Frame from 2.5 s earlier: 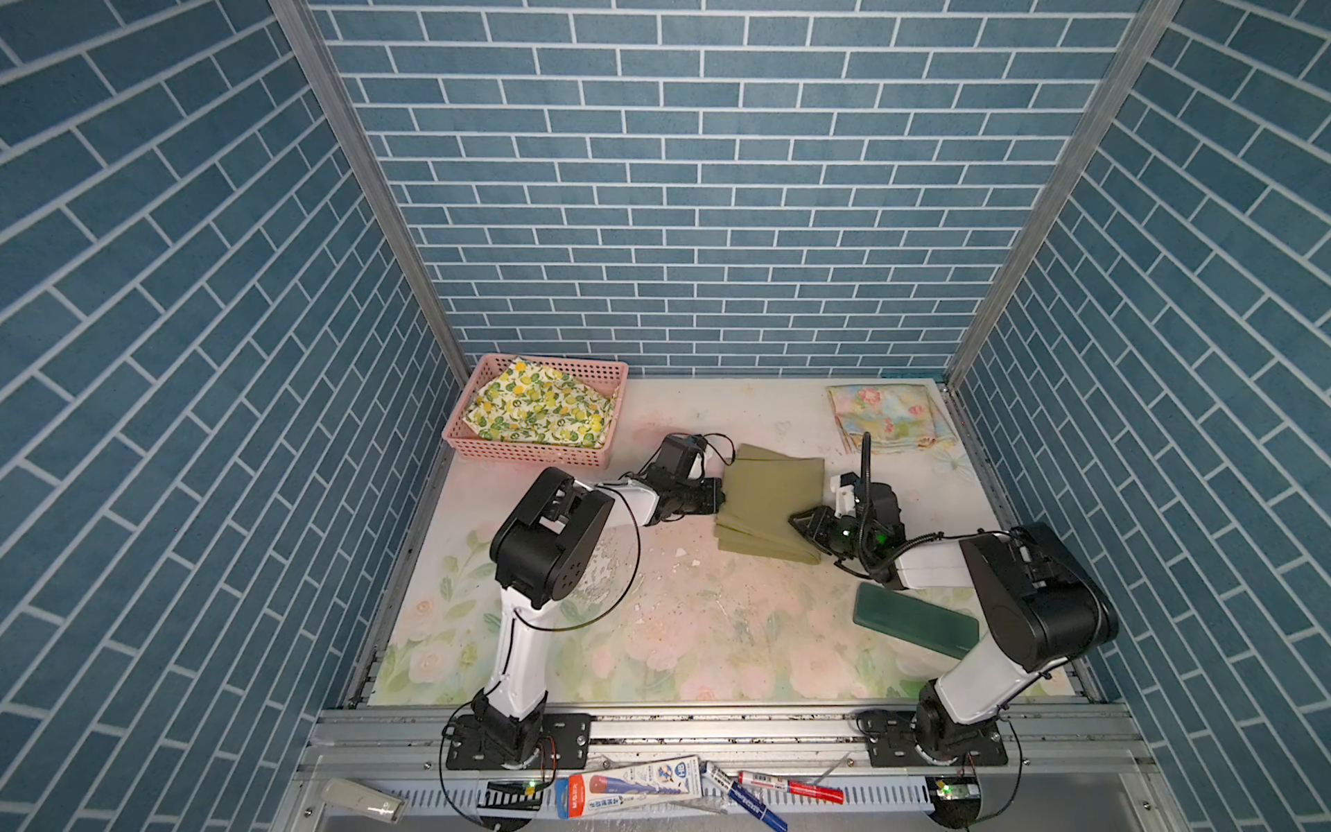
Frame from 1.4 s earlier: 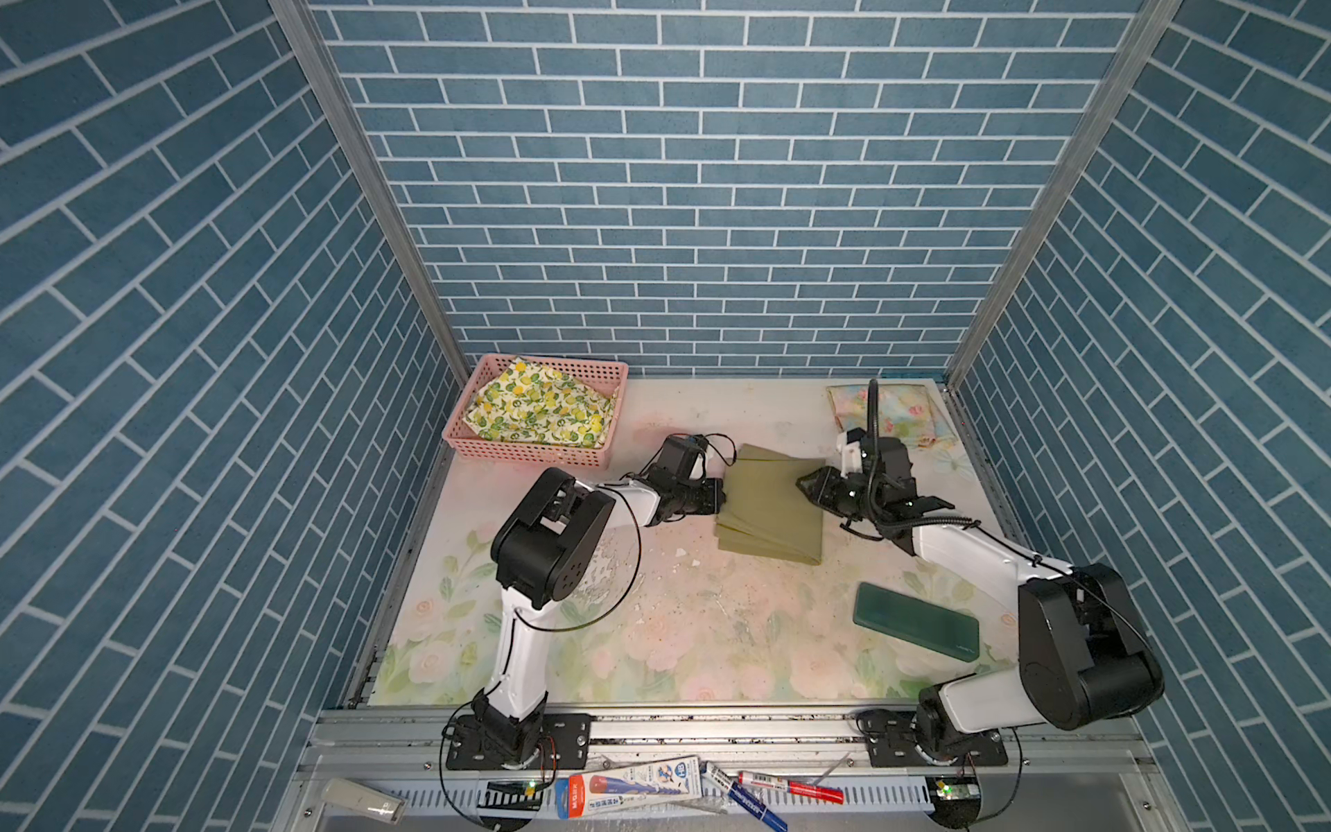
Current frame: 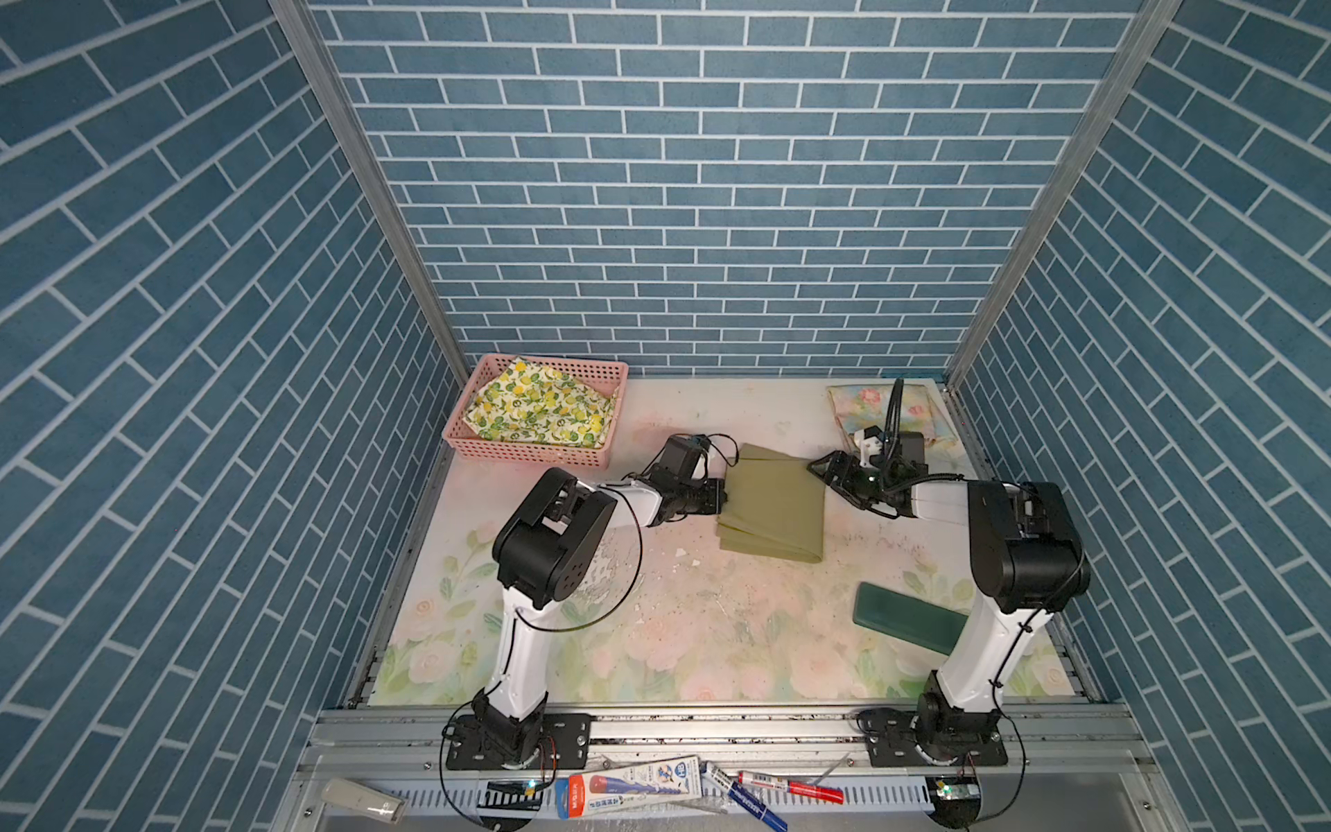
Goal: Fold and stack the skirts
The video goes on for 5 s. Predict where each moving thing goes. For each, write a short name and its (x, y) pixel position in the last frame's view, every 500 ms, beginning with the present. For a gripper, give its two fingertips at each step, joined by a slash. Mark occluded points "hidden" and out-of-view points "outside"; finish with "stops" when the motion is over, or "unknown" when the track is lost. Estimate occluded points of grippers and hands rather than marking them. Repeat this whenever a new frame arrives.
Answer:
olive green skirt: (772, 503) (773, 502) (772, 504) (791, 474) (834, 418) (815, 383) (809, 379) (825, 375) (840, 372) (861, 404) (882, 410)
robot's right gripper: (808, 468)/(830, 486) (800, 463)/(817, 476) (789, 477)/(790, 478) (798, 436)/(799, 437) (834, 374)/(835, 374) (820, 337)/(821, 338) (826, 338)/(827, 339) (856, 350)/(857, 351) (861, 329)/(862, 330) (903, 376)/(904, 377) (935, 398)/(935, 399)

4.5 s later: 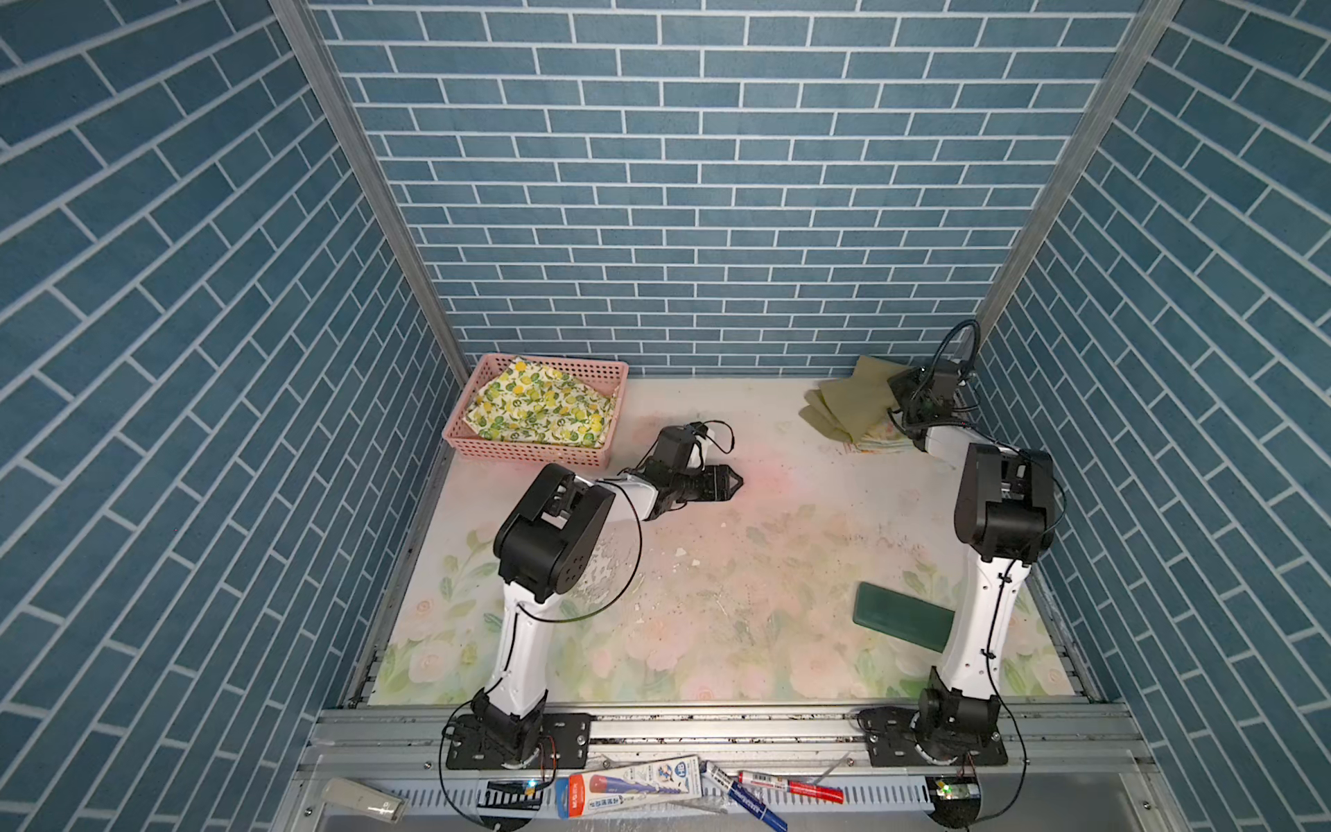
olive green skirt: (861, 404) (882, 410) (883, 415) stops
lemon print skirt: (539, 406) (539, 406) (539, 406) (539, 406) (539, 406) (539, 406) (539, 406) (540, 406) (555, 401) (620, 383) (694, 440)
robot's left gripper: (717, 484)/(742, 483) (722, 489)/(748, 489) (720, 489)/(748, 490) (698, 467)/(741, 467) (653, 454)/(702, 452) (561, 405)/(611, 395) (529, 406)/(570, 391) (562, 421)/(581, 411) (570, 382)/(571, 381) (615, 333)/(616, 332) (660, 417)/(692, 413)
robot's right gripper: (903, 376)/(904, 377) (935, 398)/(935, 399) (936, 416)/(936, 418) (952, 417)/(961, 459) (966, 434)/(990, 476) (829, 407)/(868, 413) (748, 457)/(777, 441) (749, 455)/(778, 438) (753, 453)/(783, 437) (809, 432)/(845, 428) (858, 452)/(896, 455)

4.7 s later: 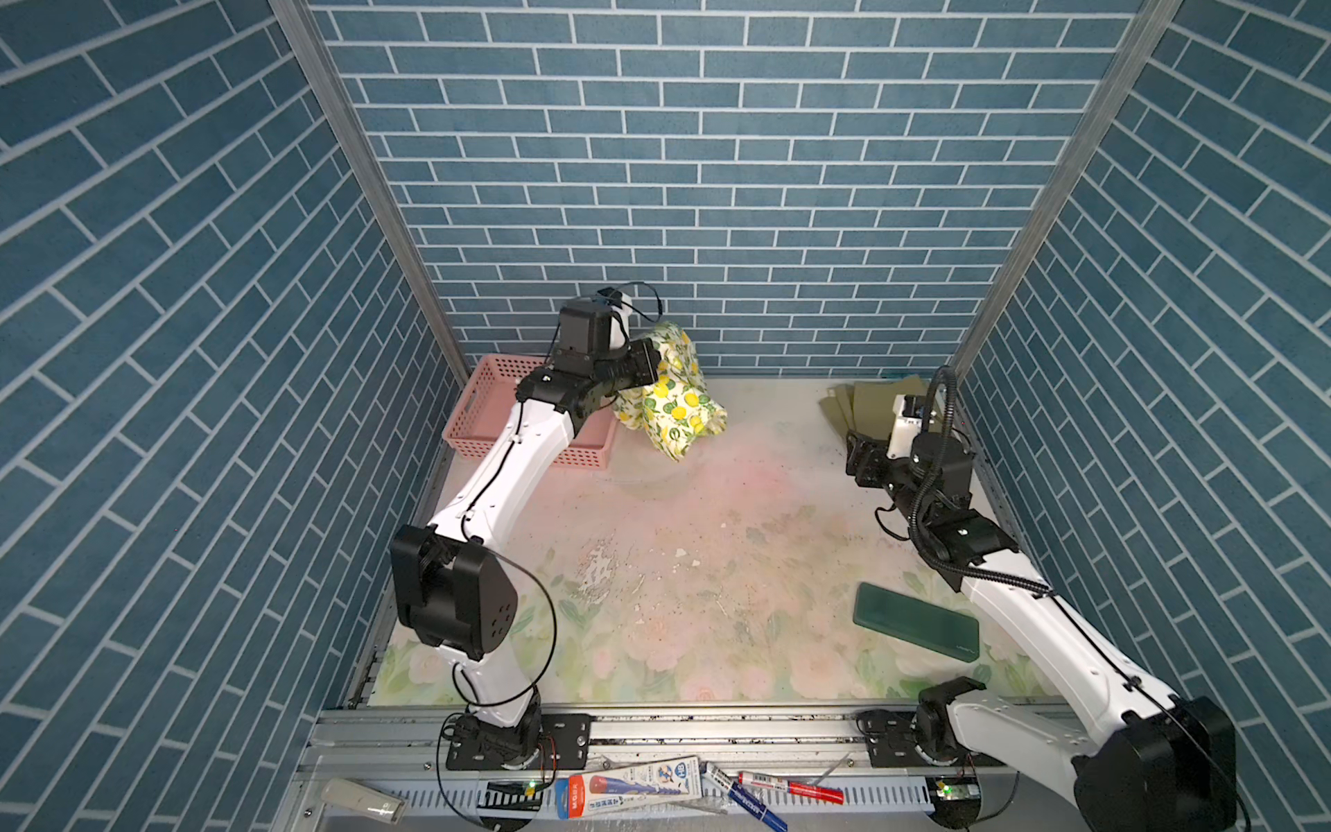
lemon print skirt: (668, 397) (712, 469) (729, 496) (735, 496) (765, 484) (802, 462) (810, 442) (815, 422) (820, 437) (813, 454) (782, 462)
robot's left gripper: (656, 355)/(658, 355) (644, 457)/(680, 452) (650, 521)/(689, 526) (641, 530)/(679, 535) (660, 523)/(695, 527) (693, 546)/(726, 558) (740, 560)/(773, 585) (775, 532)/(803, 549) (750, 498)/(751, 498) (681, 442)/(682, 443) (662, 395)/(694, 399)
robot's right gripper: (849, 433)/(886, 437) (840, 473)/(876, 475) (802, 513)/(834, 516) (795, 490)/(795, 490) (820, 381)/(821, 381) (835, 340)/(836, 340) (846, 300)/(846, 300) (849, 299)/(849, 299) (865, 298)/(866, 298) (910, 322)/(911, 322) (848, 347)/(873, 355)

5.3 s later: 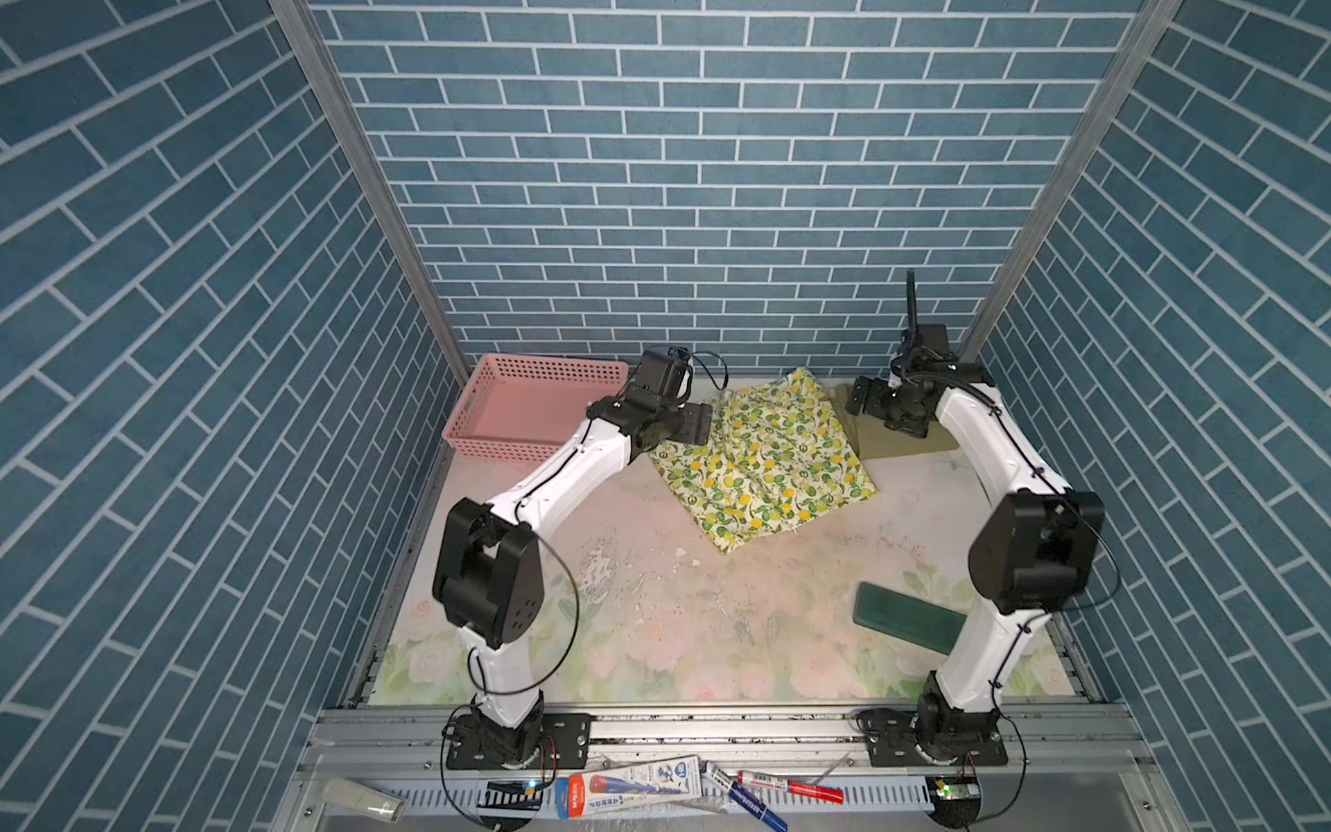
lemon print skirt: (761, 460) (761, 460) (761, 460) (761, 460) (761, 460) (764, 458) (769, 455) (776, 447) (782, 438) (781, 431) (790, 421)
robot's left gripper: (666, 413)/(708, 421) (675, 514)/(717, 532) (690, 546)/(728, 568) (692, 530)/(692, 531) (673, 521)/(704, 532) (676, 524)/(709, 537) (672, 535)/(707, 549) (678, 535)/(714, 550) (724, 535)/(761, 552) (734, 523)/(767, 544) (760, 504)/(761, 504)
robot's right gripper: (849, 406)/(894, 423) (857, 465)/(893, 480) (856, 489)/(874, 495) (877, 467)/(878, 467) (864, 464)/(898, 471) (855, 487)/(875, 487) (862, 447)/(863, 447) (841, 369)/(842, 369) (813, 338)/(814, 338) (813, 334)/(813, 334) (825, 329)/(825, 329)

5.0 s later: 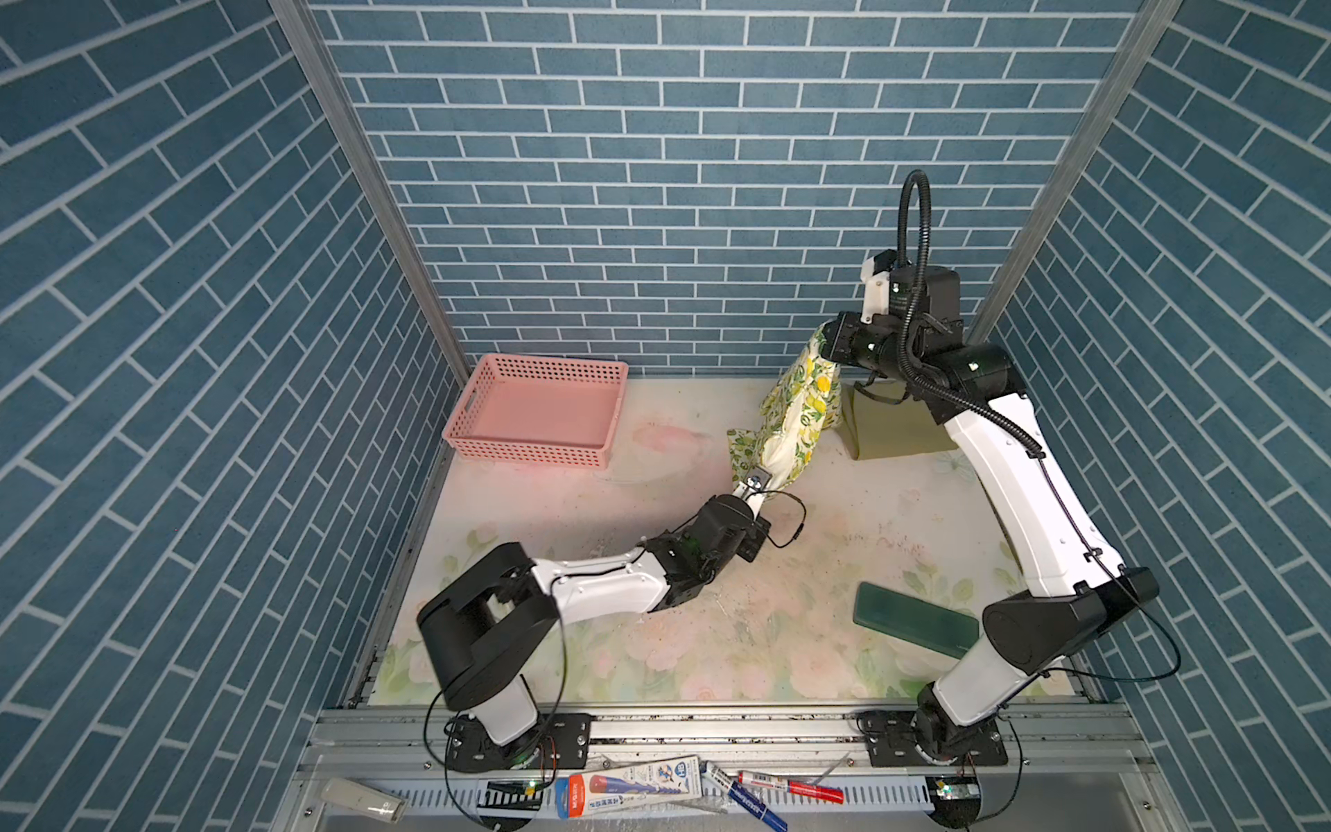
lemon print skirt: (790, 420) (783, 407) (769, 403) (749, 469) (740, 495) stops
robot's left gripper: (757, 502)/(758, 503) (677, 398)/(678, 398) (662, 358)/(663, 358) (649, 530)/(683, 543) (640, 536)/(676, 545) (634, 547)/(670, 554) (634, 545)/(670, 552) (634, 545)/(670, 553) (634, 546)/(670, 553) stops
robot's right gripper: (826, 329)/(827, 329) (876, 303)/(877, 304) (869, 325)/(869, 325) (851, 506)/(886, 524) (843, 519)/(861, 529) (834, 543)/(835, 544) (840, 539)/(855, 543) (845, 550)/(845, 550) (855, 552)/(856, 552) (844, 558)/(867, 567) (851, 552)/(852, 552)

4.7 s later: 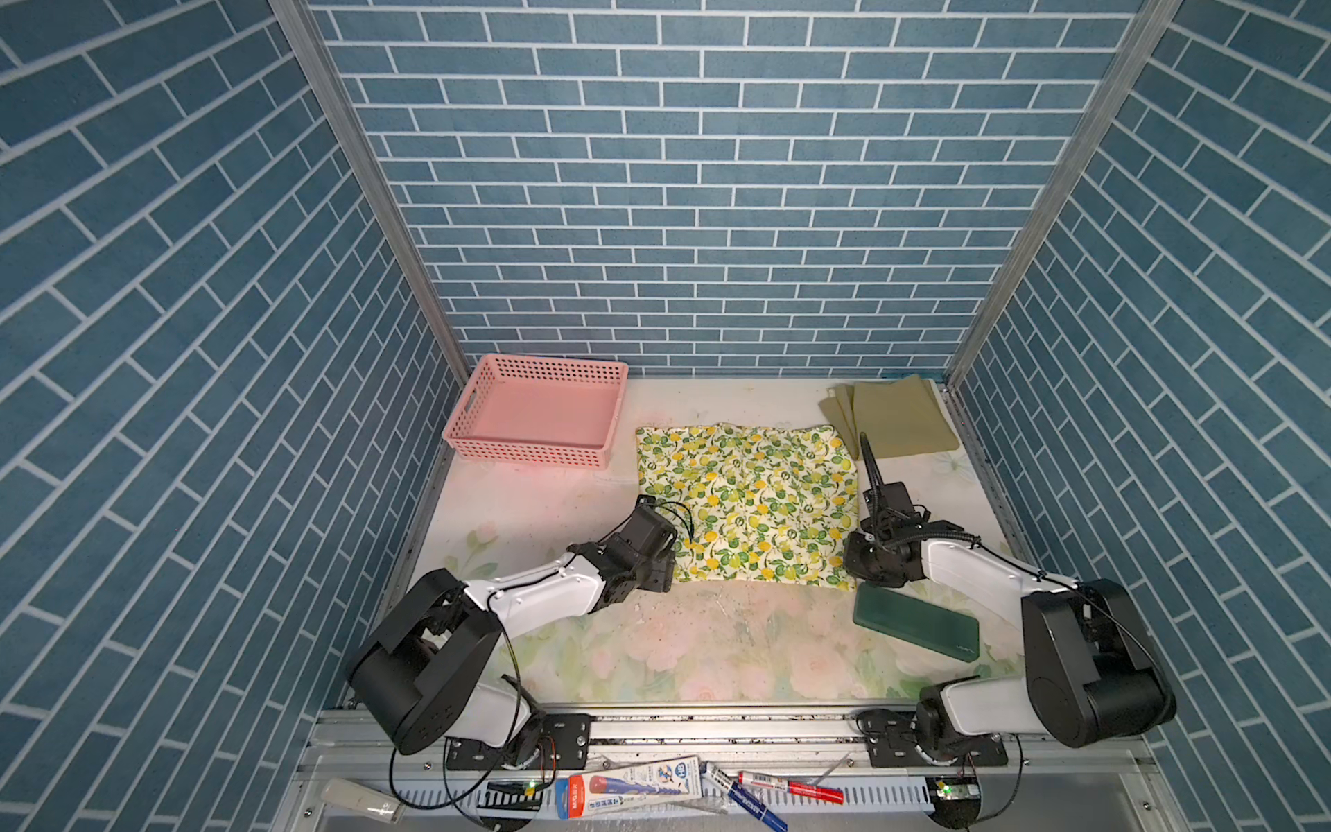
lemon print skirt: (749, 503) (746, 501) (741, 497) (719, 498) (698, 501) (693, 503) (693, 503) (711, 495) (730, 487) stops
robot's left gripper: (632, 559)/(667, 565) (632, 560)/(668, 566) (642, 556)/(674, 561) (625, 559)/(658, 561) (601, 576)/(632, 575) (599, 579)/(629, 578) (597, 578)/(628, 577) (635, 578)/(664, 581) (762, 579)/(791, 593) (654, 546)/(689, 549) (608, 543)/(643, 538)
robot's right gripper: (847, 565)/(858, 569) (853, 539)/(854, 539) (840, 514)/(841, 514) (734, 491)/(735, 491) (676, 517)/(676, 517) (665, 519)/(665, 518) (660, 512)/(685, 505) (760, 476)/(787, 481) (838, 462)/(871, 472) (769, 496)/(801, 490) (727, 542)/(746, 532)

